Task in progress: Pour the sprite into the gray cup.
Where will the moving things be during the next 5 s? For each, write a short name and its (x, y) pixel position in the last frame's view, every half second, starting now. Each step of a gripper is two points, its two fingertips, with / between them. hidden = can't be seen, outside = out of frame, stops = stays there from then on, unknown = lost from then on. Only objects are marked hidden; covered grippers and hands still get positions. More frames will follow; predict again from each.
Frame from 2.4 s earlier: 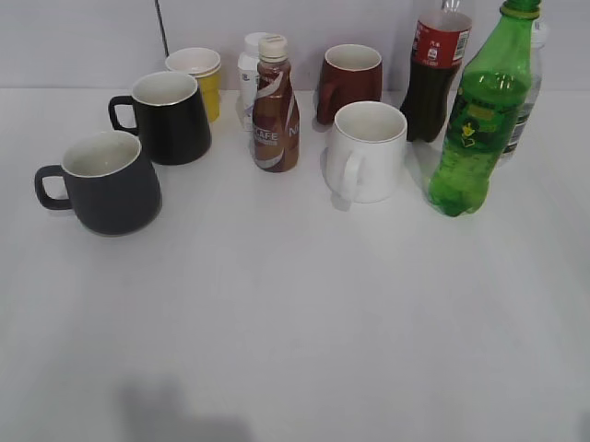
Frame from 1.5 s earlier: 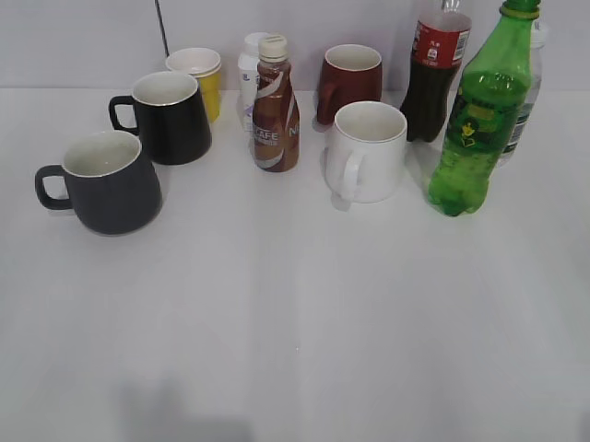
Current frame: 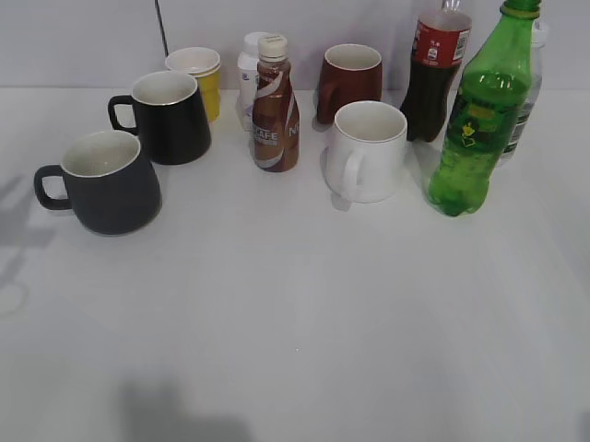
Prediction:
gray mug: (108, 182) (108, 182) (106, 183) (99, 178) (90, 162) (81, 147) (81, 152) (83, 154) (133, 168) (188, 198) (225, 215)
green Sprite bottle: (481, 113) (481, 113) (481, 113) (481, 113) (481, 113) (481, 113) (481, 113) (482, 112) (485, 110) (462, 95) (401, 60)
robot's left gripper: outside (6, 196)/(33, 200) (17, 186)/(50, 191) (49, 174)/(54, 175) (27, 127)/(33, 128) (25, 123)/(31, 124) (25, 128)/(31, 129) (27, 128)/(32, 130) (77, 135)/(82, 138) (141, 150)/(145, 153) (179, 165)/(183, 169)
robot's right gripper: outside outside outside outside outside outside (563, 151)/outside (479, 163)/(538, 152) (447, 128)/(496, 124) (428, 123)/(462, 104) (385, 89)/(408, 43)

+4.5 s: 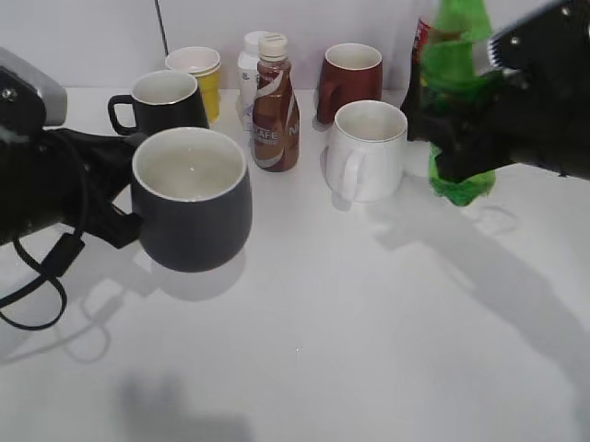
gray mug: (190, 199) (227, 215) (242, 215) (249, 229) (257, 237) stops
green Sprite bottle: (461, 95) (398, 59) (363, 85) (358, 102) (360, 110) (359, 108) (360, 101) (363, 90) (360, 81) (358, 76) (358, 75)
robot's left gripper: (142, 151)/(147, 154) (180, 164)/(185, 168) (199, 160)/(204, 164) (198, 175)/(202, 179) (209, 183)/(214, 186) stops
robot's right gripper: (425, 122)/(460, 100) (385, 88)/(408, 42) (364, 113)/(372, 63) (367, 119)/(366, 69) (370, 118)/(362, 70) (363, 107)/(355, 58) (366, 106)/(357, 57) (375, 93)/(368, 44) (370, 75)/(361, 25) (368, 71)/(360, 20) (368, 70)/(360, 19)

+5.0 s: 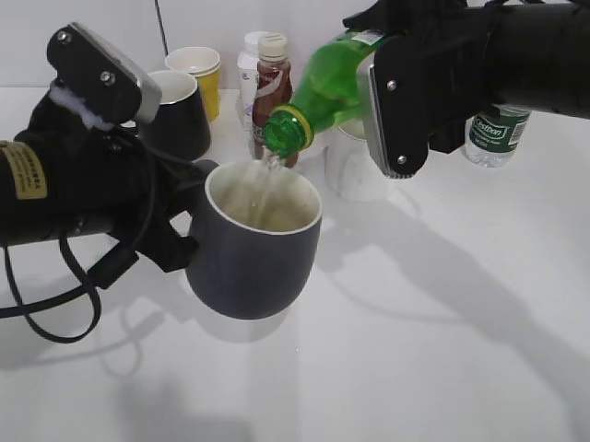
gray mug: (254, 239) (254, 239) (257, 228) (198, 193) (138, 158) (144, 182) (146, 189) stops
green Sprite bottle: (358, 75) (360, 75) (361, 66) (431, 84) (501, 101) (499, 99) (503, 83) (490, 105) (482, 112) (472, 114) (469, 116)
robot's left gripper: (205, 182)/(209, 186) (205, 182)/(209, 186) (208, 173)/(212, 177) (137, 111)/(142, 113) (84, 143)/(89, 144) (93, 175)/(101, 176) (67, 182)/(88, 186) (42, 176)/(64, 180) (32, 159)/(55, 163) (32, 159)/(55, 163) outside/(22, 130)
robot's right gripper: (368, 70)/(360, 19) (369, 74)/(364, 23) (356, 104)/(369, 55) (420, 67)/(459, 55) (458, 111)/(497, 104) (458, 108)/(496, 101) (459, 104)/(497, 96) (458, 121)/(495, 117) (446, 127)/(494, 123) (438, 125)/(490, 115) (473, 42)/(534, 30)

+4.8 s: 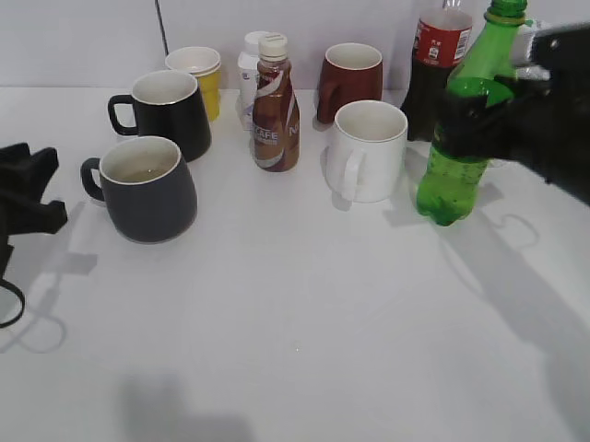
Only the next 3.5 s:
robot's left gripper: (29, 154)/(52, 157) outside outside stops
robot's right gripper: (442, 102)/(496, 90) outside outside stops

